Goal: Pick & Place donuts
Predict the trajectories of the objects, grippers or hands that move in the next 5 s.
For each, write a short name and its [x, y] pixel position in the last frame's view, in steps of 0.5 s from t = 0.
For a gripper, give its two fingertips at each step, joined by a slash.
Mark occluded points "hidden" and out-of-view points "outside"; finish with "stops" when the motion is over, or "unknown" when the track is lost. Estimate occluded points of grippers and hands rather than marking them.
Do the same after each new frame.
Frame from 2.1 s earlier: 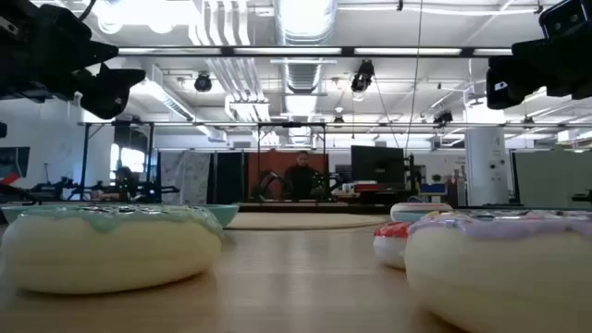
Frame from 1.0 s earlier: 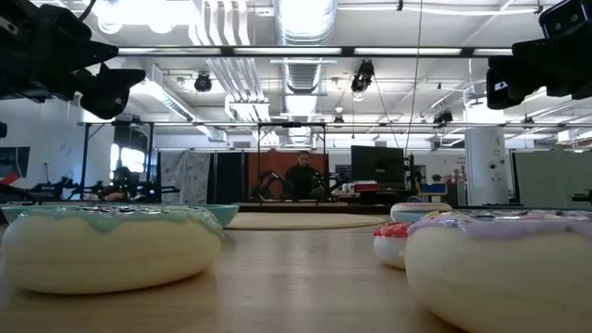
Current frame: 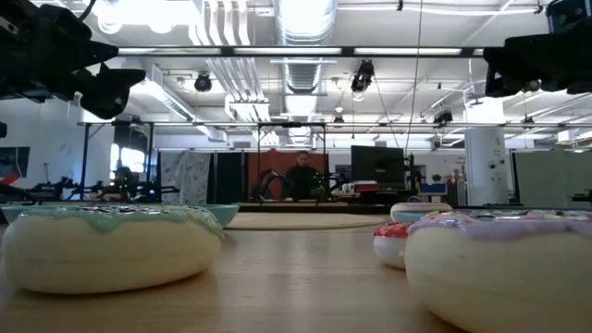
large donut with pink icing: [421, 213] [421, 213] [421, 213] [421, 213] [421, 213] [421, 213] [418, 179] [421, 156] [452, 175] [482, 195] [496, 210]
robot's right gripper: [500, 47]/[483, 55] [455, 71]/[453, 87] [450, 81]/[450, 97] [444, 154]/[465, 180] [429, 184]/[457, 199] [427, 218]/[451, 225] [432, 216]/[432, 216] [442, 156]/[442, 156] [496, 209]/[497, 209] [490, 195]/[501, 199] [479, 157]/[485, 163]

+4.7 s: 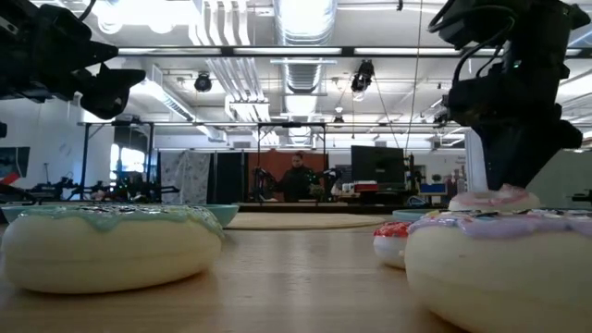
large donut with purple icing: [518, 274] [518, 274] [518, 274] [518, 274] [520, 274] [541, 194] [546, 172] [546, 198] stops
robot's left gripper: [140, 80]/[119, 61] [140, 80]/[118, 61] [140, 80]/[119, 61] [140, 80]/[119, 61] [140, 81]/[119, 62] [140, 81]/[119, 63] [140, 81]/[118, 63] [140, 81]/[118, 63] [140, 80]/[118, 61] [139, 20]/outside [151, 29]/outside
robot's right gripper: [497, 191]/[513, 196] [445, 123]/[439, 134] [449, 125]/[449, 157] outside/[548, 227] outside/[547, 299] [534, 132]/[534, 133] [553, 179]/[558, 181] [553, 172]/[578, 179] [509, 113]/[531, 121] [498, 125]/[522, 134] [486, 130]/[509, 137]

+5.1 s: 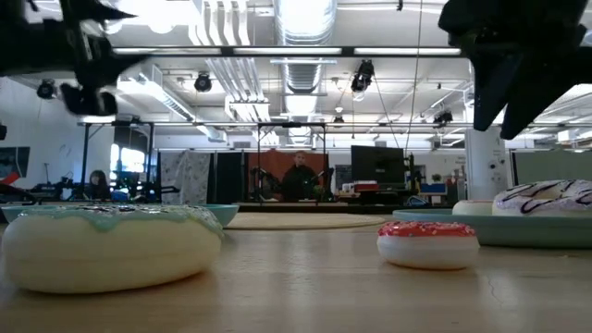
large donut with green icing: [112, 249] [112, 249] [112, 249] [111, 249] [108, 248] [173, 211] [358, 136] [453, 174] [460, 188] [453, 196] [451, 203]
robot's left gripper: [154, 65]/[151, 32] [125, 117]/[134, 81] [114, 112]/[133, 72] [92, 182]/[125, 142] [83, 251]/[116, 227] [170, 207]/[172, 206] [373, 124]/[374, 123] [449, 176]/[449, 176] [431, 179]/[450, 168] [409, 189]/[428, 179] [347, 124]/[363, 119]
robot's right gripper: [479, 132]/[503, 138] [445, 145]/[469, 149] [432, 152]/[437, 153] [432, 146]/[435, 147] [426, 142]/[430, 144] [424, 120]/[427, 124] [448, 91]/[455, 101] [453, 82]/[460, 94] [452, 83]/[458, 94] [444, 86]/[452, 96] [441, 90]/[449, 99]

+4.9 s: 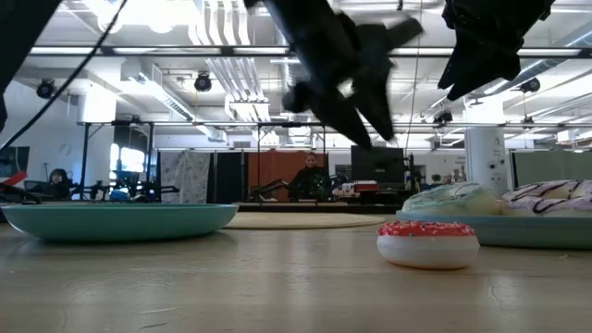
small white donut: hidden hidden hidden hidden hidden [174, 185] [154, 190] [136, 192] [130, 181] hidden hidden
robot's left gripper: [372, 142]/[389, 136] [215, 141]/[230, 139] [127, 179]/[143, 178] [123, 198]/[139, 197] [126, 215]/[138, 214] [174, 185]/[174, 185] [137, 177]/[137, 177] [130, 190]/[138, 190] [126, 178]/[137, 178] [117, 158]/[131, 156] [82, 198]/[98, 195]
robot's right gripper: [441, 90]/[449, 99] [438, 88]/[446, 98] [414, 88]/[424, 100] [409, 100]/[420, 111] [408, 100]/[420, 111] [408, 100]/[420, 111] [407, 100]/[418, 110] [406, 99]/[417, 110] [405, 98]/[416, 109] [399, 87]/[409, 102] [396, 84]/[406, 100]

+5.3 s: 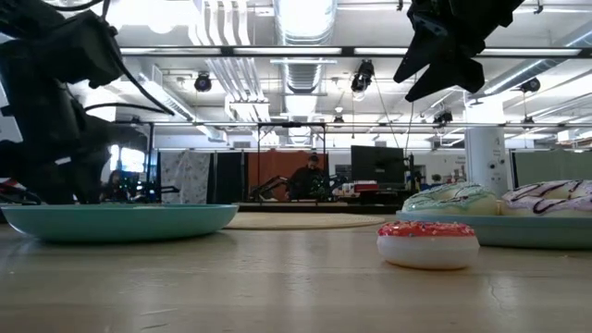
small cream donut: hidden hidden [129, 187] [117, 190] hidden hidden hidden hidden hidden hidden hidden
small donut with orange icing: hidden hidden hidden hidden hidden hidden hidden hidden hidden [21, 177] [78, 191]
robot's left gripper: [72, 218]/[89, 215] [98, 213]/[98, 213] [140, 163]/[141, 163] [107, 192]/[107, 192] [86, 182]/[97, 179] [66, 139]/[64, 122] outside outside outside [22, 163]/[22, 163] [47, 199]/[47, 198]
robot's right gripper: [396, 84]/[406, 100] [396, 84]/[406, 100] [396, 85]/[407, 101] [396, 85]/[407, 101] [397, 86]/[407, 101] [398, 88]/[408, 103] [400, 91]/[409, 106] [402, 99]/[411, 113] stops

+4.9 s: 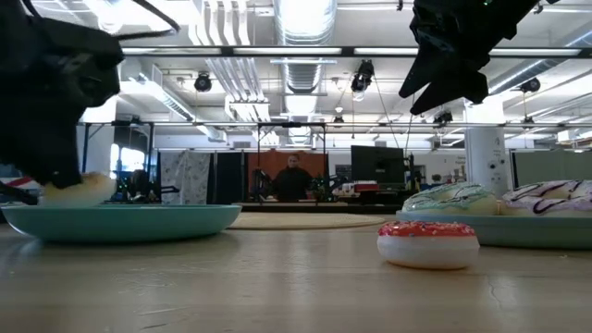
small donut with red icing: [428, 245] [428, 245] [428, 245] [428, 245] [428, 245] [434, 246] [302, 162] [177, 154] hidden hidden hidden
teal green plate: [122, 223] [112, 224] [102, 225] stops
robot's left gripper: [72, 190]/[72, 190] [35, 198]/[47, 191] [6, 112]/[10, 87] outside outside outside outside outside outside outside outside
robot's right gripper: [402, 99]/[411, 114] [402, 100]/[412, 114] [404, 99]/[413, 114] [438, 111]/[432, 139] [418, 192]/[409, 207] [440, 261]/[418, 261] [325, 189]/[325, 189] [171, 140]/[176, 146] [152, 174]/[177, 193] [199, 157]/[221, 172] [205, 159]/[226, 174]

